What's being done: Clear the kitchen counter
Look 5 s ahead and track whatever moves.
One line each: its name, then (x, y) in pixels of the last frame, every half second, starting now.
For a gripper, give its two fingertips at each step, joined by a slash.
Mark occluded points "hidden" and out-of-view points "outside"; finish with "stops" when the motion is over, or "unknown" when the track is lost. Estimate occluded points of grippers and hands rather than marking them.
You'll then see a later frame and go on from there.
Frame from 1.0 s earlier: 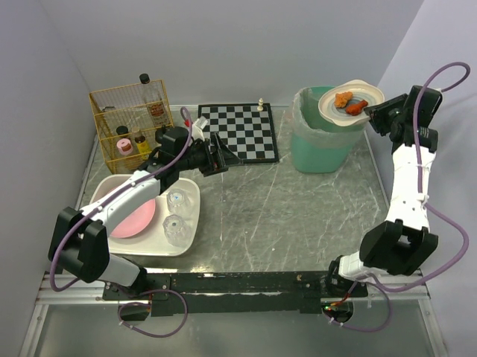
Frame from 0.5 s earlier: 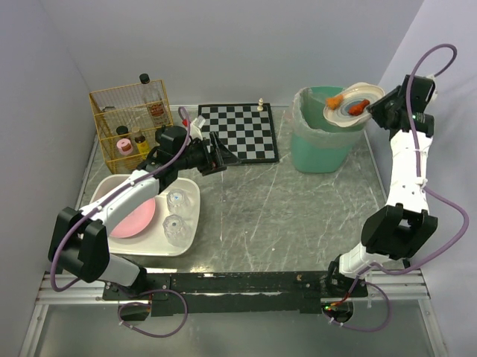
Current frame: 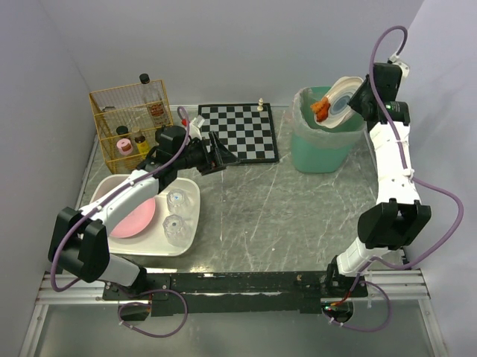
cream plate with blue centre: (340, 102) (327, 102) (324, 93) (337, 89) (287, 129) (265, 142) (256, 148) (252, 150) (244, 157) (188, 170) (169, 184)
orange fried food piece: (318, 106) (311, 115) hidden hidden hidden hidden hidden hidden hidden hidden hidden
robot's left gripper: (226, 167)/(239, 160) (226, 167)/(239, 160) (226, 167)/(239, 160) (224, 162)/(239, 156) (221, 151)/(232, 150) (223, 153)/(234, 153) (229, 155)/(239, 156) (231, 154)/(234, 153) (226, 160)/(228, 160) (168, 178)/(171, 176) (153, 197)/(156, 194)
robot's right gripper: (355, 100)/(361, 103) (343, 98)/(350, 99) (338, 88)/(345, 87) (354, 86)/(362, 88) (306, 123)/(312, 124) (280, 138)/(283, 139) (274, 140)/(276, 142) (270, 141)/(272, 143) (269, 138)/(278, 142) (280, 133)/(292, 138) (275, 136)/(284, 141)

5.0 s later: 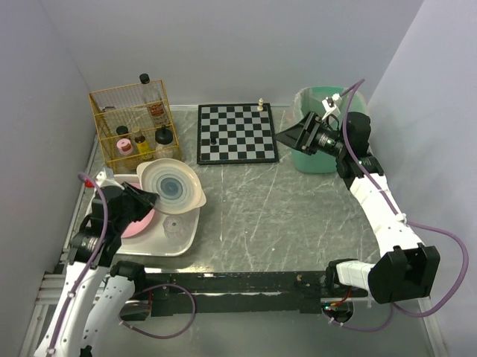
cream plate with blue centre: (171, 186) (150, 173) (143, 181) (133, 191) (127, 203) (128, 206) (128, 207) stops
robot's left gripper: (153, 197)/(156, 194) (130, 185)/(132, 181) (131, 199)/(133, 195) (121, 208)/(122, 204) (117, 221)/(117, 216) (119, 226)/(120, 210) (117, 228)/(118, 201) (105, 226)/(106, 198) (81, 194)/(88, 166) (132, 139)/(152, 120) (148, 164)/(171, 152)
robot's right gripper: (275, 135)/(284, 140) (274, 138)/(282, 142) (273, 141)/(280, 146) (272, 142)/(278, 147) (271, 143)/(277, 148) (271, 143)/(276, 148) (270, 143)/(276, 148) (270, 143)/(275, 148) (270, 144)/(278, 153) (278, 148)/(291, 157) (300, 163)/(320, 170)

